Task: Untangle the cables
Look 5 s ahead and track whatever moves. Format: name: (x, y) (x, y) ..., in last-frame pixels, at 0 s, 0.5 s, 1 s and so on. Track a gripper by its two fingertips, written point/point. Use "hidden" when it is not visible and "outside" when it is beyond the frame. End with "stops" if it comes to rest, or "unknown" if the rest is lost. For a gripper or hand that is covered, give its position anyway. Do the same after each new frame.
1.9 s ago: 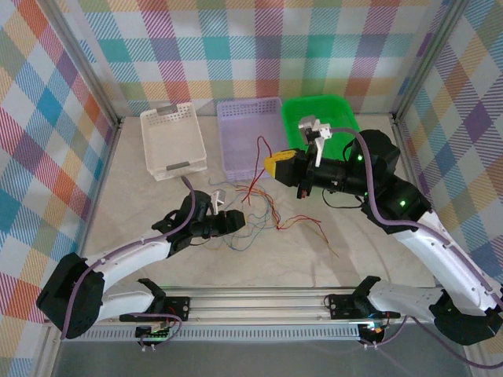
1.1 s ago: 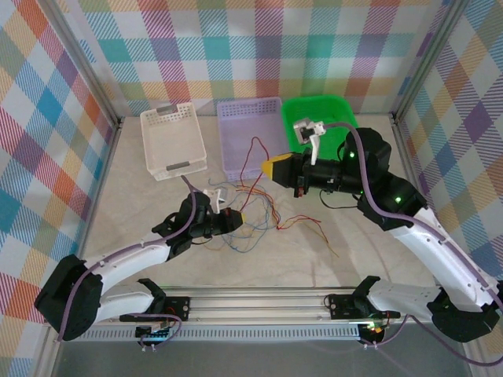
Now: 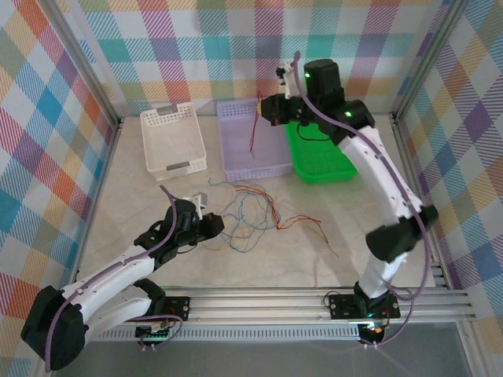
red cable: (256, 124) (253, 133) (249, 142) (249, 146) (252, 147) stops
robot's right gripper: (260, 107)/(261, 107) (253, 115)/(253, 115) (258, 129)/(260, 129) (253, 128)/(266, 131) (251, 161)/(266, 157) (257, 219)/(270, 214) (251, 219)/(258, 216) (255, 216)/(260, 214) (256, 221)/(267, 216) (263, 211)/(263, 210) (257, 183)/(258, 182)

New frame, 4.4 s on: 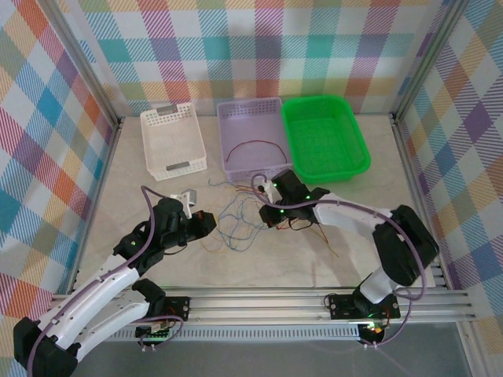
yellow cable: (234, 231) (240, 227) (246, 222) (255, 229) (253, 234) (254, 241) (258, 244) (258, 244) (256, 237) (255, 232) (255, 231)
tangled blue cables: (244, 223) (248, 224) (252, 225) (251, 226) (251, 227) (251, 228) (251, 229) (249, 231) (249, 233) stops
robot's left gripper: (216, 219)/(216, 219) (214, 222)/(227, 218) (223, 217)/(235, 213) (222, 209)/(233, 207) (226, 212)/(236, 211) (234, 211)/(241, 212) (229, 209)/(238, 210) (230, 217)/(243, 209) (231, 230)/(242, 224) (229, 240)/(243, 235) (241, 243)/(253, 241)
robot's right gripper: (262, 215)/(262, 215) (258, 187)/(259, 187) (256, 175)/(256, 175) (255, 190)/(255, 189) (256, 199)/(256, 198) (256, 210)/(256, 210) (258, 216)/(257, 215) (257, 219)/(257, 218) (257, 213)/(257, 213) (260, 205)/(261, 204) (257, 203)/(257, 203)

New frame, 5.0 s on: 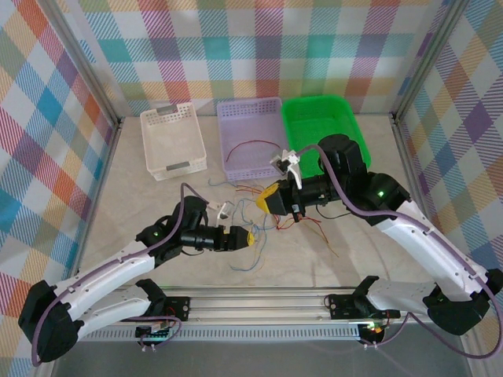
yellow cable: (255, 231) (254, 229) (253, 227) (256, 215) (262, 196) (269, 177) (299, 139) (323, 112) (319, 130) (326, 134) (333, 129)
tangled blue cables: (252, 233) (253, 233) (253, 233) (255, 235) (259, 237) stops
robot's left gripper: (241, 243)/(253, 241) (240, 242)/(252, 242) (247, 241)/(250, 241) (244, 240)/(255, 241) (254, 245)/(270, 248) (257, 243)/(264, 245) (256, 242)/(260, 244) (241, 241)/(249, 243) (230, 242)/(241, 245) stops
robot's right gripper: (257, 203)/(257, 203) (256, 205)/(257, 204) (256, 203)/(256, 202) (255, 201)/(255, 201) (258, 192)/(258, 191) (280, 169)/(280, 168) (313, 103)/(314, 102) (339, 78)/(339, 78) (331, 106)/(331, 106) (342, 118)/(342, 118) (360, 90)/(360, 90)

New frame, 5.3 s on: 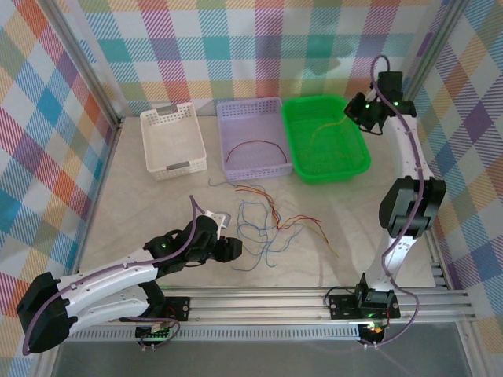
yellow cable: (331, 134) (322, 148) (325, 152) (327, 152) stops
robot's left gripper: (230, 244)/(241, 246) (230, 245)/(241, 247) (231, 246)/(242, 248) (230, 246)/(244, 249) (251, 236)/(268, 239) (253, 239)/(265, 243) (257, 234)/(265, 236) (259, 226)/(259, 226) (251, 206)/(252, 206) (228, 227)/(235, 229) (226, 229)/(232, 231)
robot's right gripper: (346, 111)/(346, 112) (328, 136)/(329, 137) (323, 124)/(334, 130) (321, 125)/(335, 133) (320, 141)/(337, 145) (327, 170)/(345, 173) (328, 182)/(346, 184) (329, 187)/(347, 188) (307, 212)/(322, 214) (304, 217)/(322, 219) (306, 223)/(311, 223)

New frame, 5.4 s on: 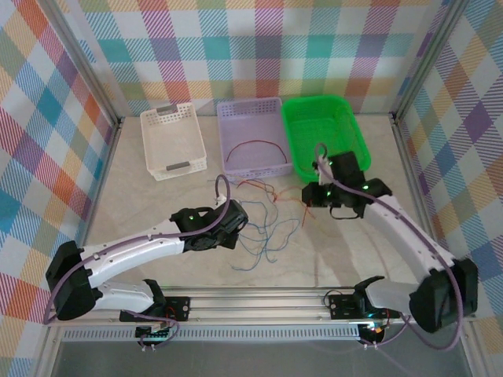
blue cable: (252, 190) (248, 173) (238, 180) (233, 185) (235, 189) (229, 201) (226, 203) (220, 204) (206, 203) (191, 203) (186, 169)
knotted red cable: (280, 197) (268, 173) (261, 181) (259, 185) (258, 190) (255, 198) (253, 203) (251, 203) (254, 198) (258, 193) (271, 197)
yellow cable: (286, 202) (282, 182) (276, 190) (273, 192) (274, 199) (278, 205) (277, 210) (277, 210) (278, 203) (280, 196) (288, 201)
robot's left gripper: (224, 230)/(231, 232) (223, 227)/(238, 231) (230, 221)/(250, 227) (215, 210)/(238, 214) (199, 208)/(224, 207) (193, 212)/(216, 208) (200, 205)/(219, 201) (208, 206)/(222, 204) (213, 205)/(213, 205) (182, 207)/(182, 207) (151, 181)/(151, 181)
robot's right gripper: (302, 197)/(303, 197) (292, 177)/(293, 177) (285, 179)/(286, 179) (285, 184)/(286, 184) (284, 189)/(284, 189) (286, 194)/(286, 194) (286, 199)/(286, 199) (285, 200)/(285, 200) (289, 195)/(289, 195) (299, 189)/(300, 189) (317, 200)/(317, 200)

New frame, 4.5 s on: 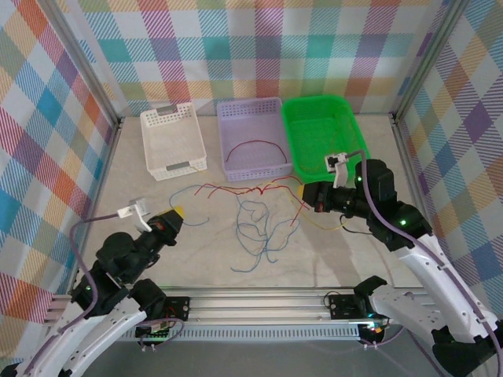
blue cable: (191, 203) (186, 169) (182, 135) (169, 98) (153, 92) (174, 98) (170, 99) (155, 99) (165, 115) (180, 137) (176, 137)
knotted red cable: (258, 193) (271, 197) (284, 200) (292, 205) (288, 208) (281, 213) (282, 211) (281, 212) (278, 213) (275, 212) (272, 206)
yellow cable: (280, 196) (288, 201) (296, 207) (296, 211) (289, 216) (286, 223) (288, 222) (287, 223) (283, 225) (281, 224) (277, 219)
robot's left gripper: (181, 207)/(181, 207) (151, 180)/(151, 180) (154, 128)/(154, 128) (149, 85)/(149, 85) (144, 66)/(144, 66) (146, 86)/(146, 86) (145, 69)/(145, 69) (139, 62)/(139, 62) (149, 96)/(149, 96) (161, 134)/(165, 130) (174, 148)/(186, 133)
robot's right gripper: (299, 189)/(300, 189) (317, 200)/(317, 200) (317, 206)/(317, 207) (313, 209)/(314, 209) (308, 211)/(308, 211) (302, 214)/(302, 214) (303, 212)/(303, 212) (301, 213)/(302, 213) (297, 213)/(297, 213) (295, 213)/(295, 213) (294, 206)/(294, 206)

